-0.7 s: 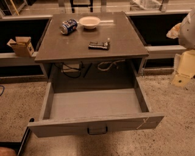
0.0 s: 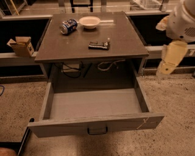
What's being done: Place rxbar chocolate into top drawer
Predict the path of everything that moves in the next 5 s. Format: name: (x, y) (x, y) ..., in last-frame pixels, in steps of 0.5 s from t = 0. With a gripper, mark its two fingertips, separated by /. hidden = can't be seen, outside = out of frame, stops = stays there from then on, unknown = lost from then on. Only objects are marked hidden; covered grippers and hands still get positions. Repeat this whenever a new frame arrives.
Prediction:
black rxbar chocolate bar: (99, 46) (99, 46) (99, 46) (99, 46) (99, 46) (99, 46) (99, 46) (99, 45) (97, 46) (96, 47) (93, 51)
robot gripper: (161, 77)/(157, 28) (138, 65)/(136, 28) (115, 53)/(115, 28) (109, 44)/(115, 21) (104, 43)/(111, 24) (100, 48)/(107, 30) (99, 50)/(102, 39) (99, 48)/(101, 41) (98, 49)/(99, 42) (98, 50)/(98, 42) (95, 54)/(94, 46)

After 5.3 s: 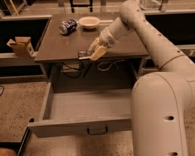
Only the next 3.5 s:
black rxbar chocolate bar: (89, 55) (88, 57) (89, 57) (93, 60) (97, 71) (101, 82) (102, 87) (107, 94)
robot gripper: (91, 58)/(89, 51) (90, 60)/(87, 52) (92, 61)/(88, 52) (97, 64)/(91, 54) (101, 75)/(96, 65) (104, 85)/(101, 76) (104, 90)/(102, 81) (104, 93)/(102, 79)

